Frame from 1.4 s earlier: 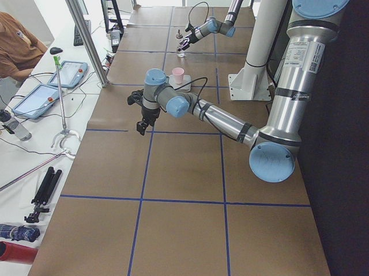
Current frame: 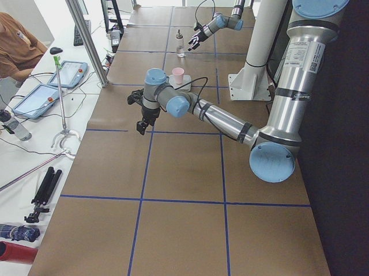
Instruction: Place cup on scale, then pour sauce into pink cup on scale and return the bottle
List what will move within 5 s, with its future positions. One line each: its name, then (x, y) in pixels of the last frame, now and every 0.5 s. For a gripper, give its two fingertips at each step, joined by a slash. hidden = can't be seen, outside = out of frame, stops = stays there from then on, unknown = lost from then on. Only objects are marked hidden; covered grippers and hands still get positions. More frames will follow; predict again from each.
robot's left gripper: (142, 134)/(151, 126) (143, 135)/(151, 127) (142, 139)/(151, 130) (141, 151)/(150, 141) (139, 172)/(150, 157) (140, 193)/(148, 174) (141, 198)/(149, 178) (141, 197)/(148, 178) (141, 191)/(147, 172) (150, 193)/(154, 173) (159, 214)/(162, 193)
robot's right gripper: (187, 47)/(187, 41) (194, 47)/(193, 40) (194, 43)/(192, 37) (190, 32)/(188, 27) (185, 21)/(184, 17) (181, 17)/(181, 14) (175, 9)/(174, 6) outside outside stops

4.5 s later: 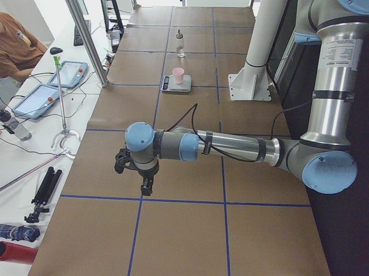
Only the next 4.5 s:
robot's left gripper: (150, 192)/(154, 171) (158, 214)/(161, 193) (162, 207)/(165, 185) (159, 206)/(162, 184) stops
robot's right gripper: outside outside outside outside outside outside (182, 1)/outside stops

